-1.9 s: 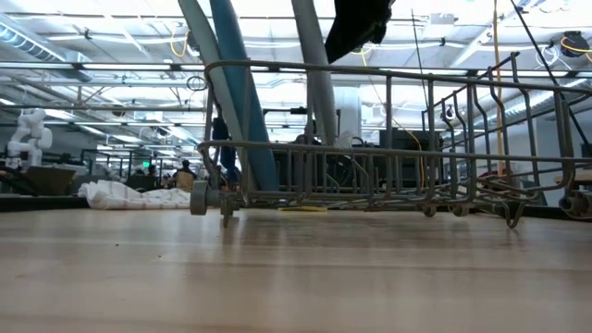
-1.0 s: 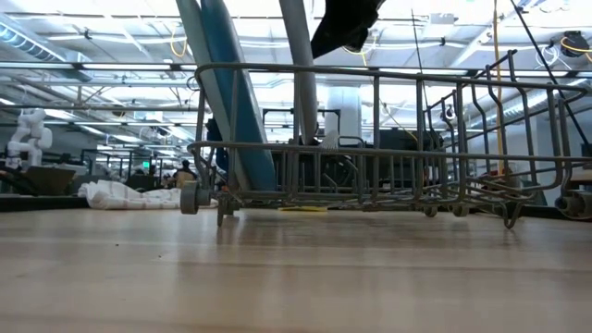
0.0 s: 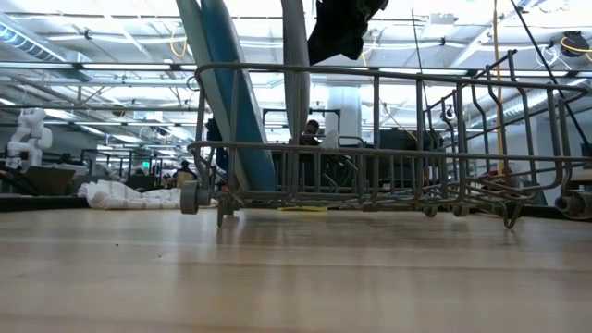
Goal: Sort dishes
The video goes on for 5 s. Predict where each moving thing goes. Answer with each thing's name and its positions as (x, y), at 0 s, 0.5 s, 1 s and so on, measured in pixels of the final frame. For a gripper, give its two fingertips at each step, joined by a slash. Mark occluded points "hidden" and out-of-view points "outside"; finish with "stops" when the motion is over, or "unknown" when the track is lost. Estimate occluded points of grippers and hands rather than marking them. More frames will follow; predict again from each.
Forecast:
gray plate: (295, 55) (296, 53) (295, 51) (290, 54) (295, 55) (286, 61) (259, 78) (258, 93) (256, 99) (261, 100) (268, 100)
wire dish rack: (386, 141) (386, 141) (386, 141) (386, 141) (385, 141) (376, 142) (364, 142) (358, 143) (348, 144) stops
blue plate: (239, 92) (239, 92) (239, 92) (239, 92) (239, 92) (232, 94) (221, 95) (218, 97) stops
pale green plate: (216, 91) (216, 91) (216, 91) (216, 91) (216, 91) (209, 92) (200, 93) (199, 96) (194, 99) stops
robot's left gripper: outside outside outside outside outside outside (265, 9)/(268, 8) (257, 53)/(260, 51) (264, 42)/(270, 40) (259, 50)/(270, 45) (247, 36)/(266, 28)
robot's right gripper: (296, 68)/(296, 68) (296, 66)/(296, 66) (294, 63)/(294, 63) (289, 45)/(289, 45) (301, 6)/(300, 8) outside outside outside outside stops

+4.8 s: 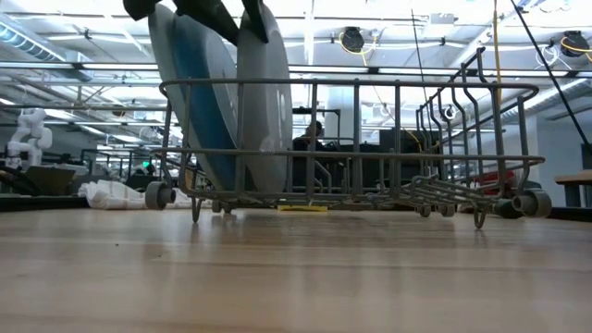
gray plate: (265, 101) (273, 100) (282, 99) (259, 101) (238, 103) stops
robot's left gripper: (249, 51)/(269, 44) (240, 2)/outside outside outside outside outside outside outside outside outside outside
robot's right gripper: outside outside (318, 13)/(315, 16) (266, 22)/(267, 22) (232, 58)/(233, 57) outside outside outside outside outside outside

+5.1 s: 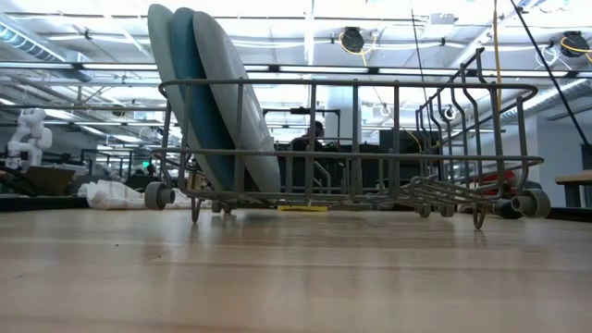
yellow and beige plate: hidden hidden hidden hidden hidden hidden hidden hidden (406, 3) (354, 5) (347, 2)

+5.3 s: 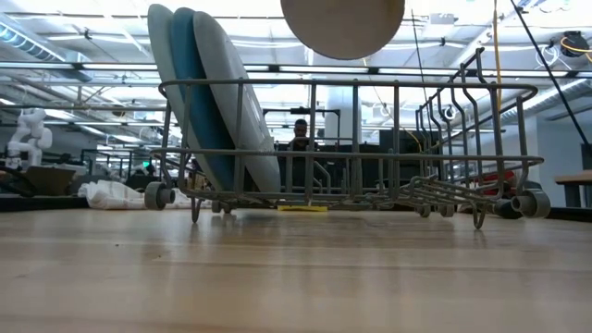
gray plate: (236, 105) (236, 105) (236, 105) (237, 105) (245, 105) (252, 105) (257, 105) (250, 107) (243, 110) (237, 112) (235, 113)
yellow and beige plate: (342, 0) (330, 18) (318, 36) (307, 52) (302, 64) (297, 75) (300, 67) (312, 45) (310, 68) (302, 101) (302, 110)
wire dish rack: (348, 144) (348, 144) (348, 144) (347, 144) (345, 145) (344, 146) (344, 147) (345, 147) (345, 147) (341, 148) (334, 149)
robot's left gripper: outside outside outside (297, 25)/(294, 26) (308, 29)/(305, 31) (304, 25)/(301, 27) (308, 42)/(305, 44) outside (321, 26)/(318, 29) (311, 67)/(308, 69) (312, 70)/(306, 73)

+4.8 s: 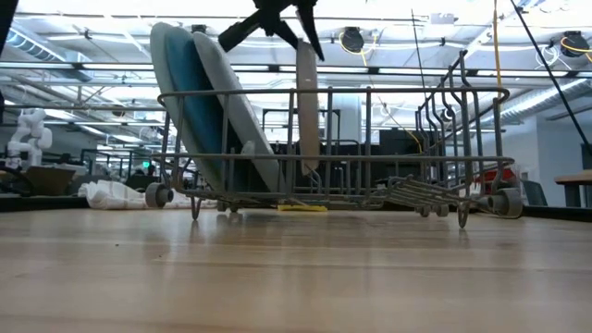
yellow and beige plate: (308, 107) (294, 115) (297, 126) (299, 137) stops
robot's left gripper: (322, 62)/(319, 64) (310, 71)/(303, 75) (308, 71)/(300, 76) (310, 61)/(291, 73) outside/(300, 9) outside outside outside outside outside outside

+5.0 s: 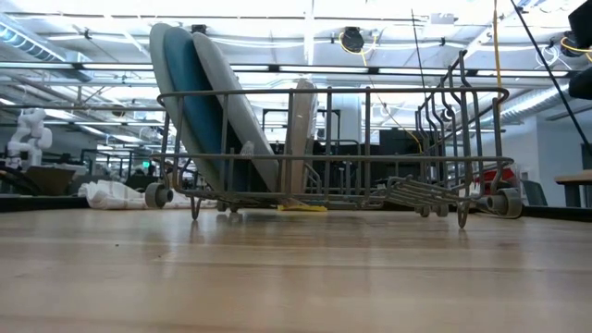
orange plate: hidden (590, 83) (566, 28) (462, 0) (389, 1) (368, 2) (358, 1) (347, 9) (365, 4) (369, 2) (364, 13)
robot's right gripper: outside outside (529, 22)/(529, 22) outside outside outside outside outside outside outside outside

